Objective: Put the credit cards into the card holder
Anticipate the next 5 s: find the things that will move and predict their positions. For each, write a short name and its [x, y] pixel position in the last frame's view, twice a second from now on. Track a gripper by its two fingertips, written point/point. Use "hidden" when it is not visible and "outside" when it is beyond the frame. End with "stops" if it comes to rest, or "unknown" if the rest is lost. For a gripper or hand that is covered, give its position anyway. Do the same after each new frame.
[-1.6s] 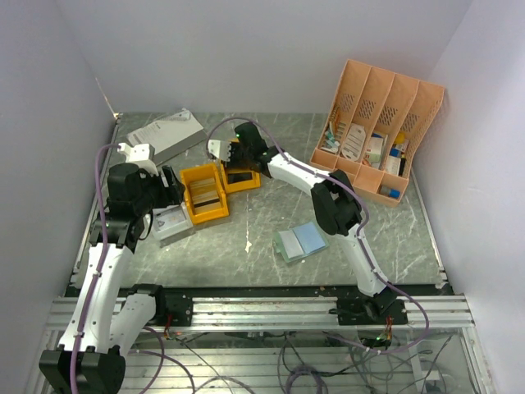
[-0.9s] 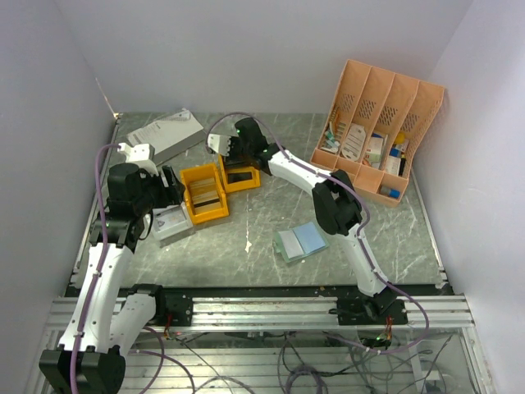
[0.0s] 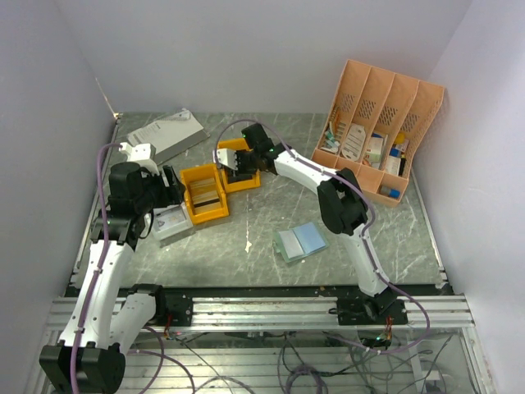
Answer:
yellow bin with black cards: [239, 165] [239, 167] [240, 169] [241, 171] [242, 173] [242, 175] [243, 177] [244, 179] [245, 182] [245, 184] [246, 186]
robot's right gripper: [236, 172]/[236, 167] [243, 184]/[243, 182] [250, 204]/[250, 203] [247, 193]/[244, 185] [250, 195]/[246, 180] [247, 195]/[244, 182] [244, 188]/[243, 181] [244, 188]/[243, 182] [245, 193]/[243, 185] [245, 195]/[242, 181] [242, 192]/[241, 184]

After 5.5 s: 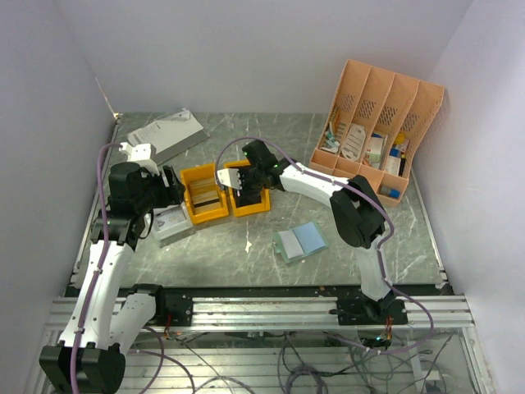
robot's right gripper: [243, 192]/[241, 179] [243, 191]/[242, 182] [243, 186]/[242, 183] [243, 189]/[242, 180] [242, 181]/[241, 173] [241, 185]/[240, 174] [240, 183]/[238, 172] [240, 182]/[239, 170] [240, 176]/[240, 167] [240, 171]/[239, 162] [240, 164]/[240, 161]

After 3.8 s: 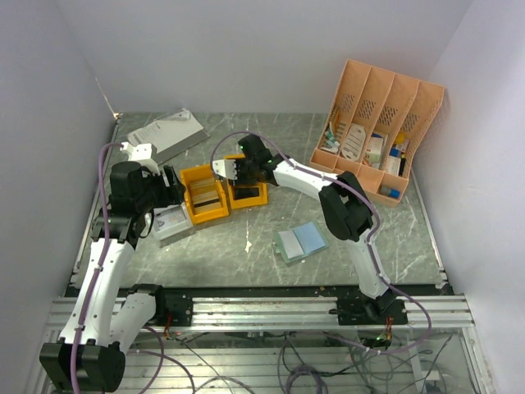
robot's left gripper: [163, 190]/[184, 187] [163, 190]/[184, 187] [163, 190]/[184, 187] [163, 190]/[184, 187] [163, 190]/[184, 188] [163, 190]/[184, 188] [164, 190]/[184, 188] [164, 190]/[184, 188] [168, 189]/[188, 187] [187, 185]/[202, 181] [188, 194]/[203, 189]
robot's right gripper: [241, 177]/[240, 168] [240, 173]/[240, 165] [240, 167]/[239, 162] [240, 162]/[240, 159] [240, 158]/[240, 157] [241, 164]/[240, 160] [242, 179]/[240, 166] [242, 182]/[240, 168] [241, 181]/[239, 166] [240, 174]/[240, 173] [242, 187]/[242, 186]

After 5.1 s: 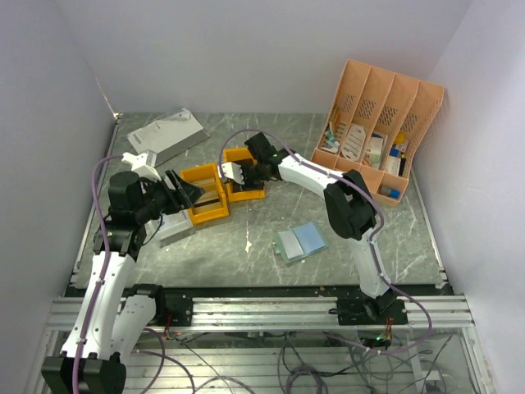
yellow bin with black cards: [244, 174] [246, 185] [248, 193] [248, 193] [248, 193] [248, 196] [249, 200] stops
robot's left gripper: [188, 195]/[202, 190] [188, 197]/[202, 192] [194, 197]/[206, 192] [221, 184]/[229, 183] [229, 179]/[235, 179] [231, 183]/[234, 183] [234, 189]/[238, 188] [226, 179]/[233, 178] [177, 165]/[191, 162] [164, 175]/[182, 173] [154, 175]/[175, 172]
robot's right gripper: [243, 190]/[243, 189] [246, 207]/[246, 206] [247, 199]/[247, 197] [267, 175]/[267, 171] [257, 185]/[257, 179] [245, 194]/[244, 185] [249, 198]/[247, 187] [246, 198]/[244, 187] [245, 200]/[242, 189] stops

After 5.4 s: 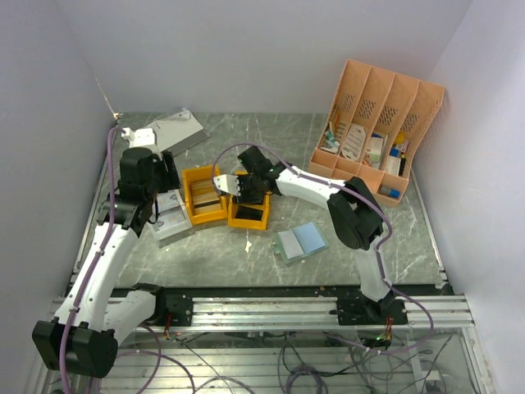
robot's right gripper: [245, 200]/[244, 189] [246, 193]/[245, 185] [247, 182]/[247, 178] [250, 173]/[250, 168] [250, 178]/[250, 170] [247, 204]/[245, 191] [245, 203]/[244, 193] [246, 198]/[245, 193] [246, 204]/[245, 189] [246, 199]/[246, 194] [246, 202]/[246, 187]

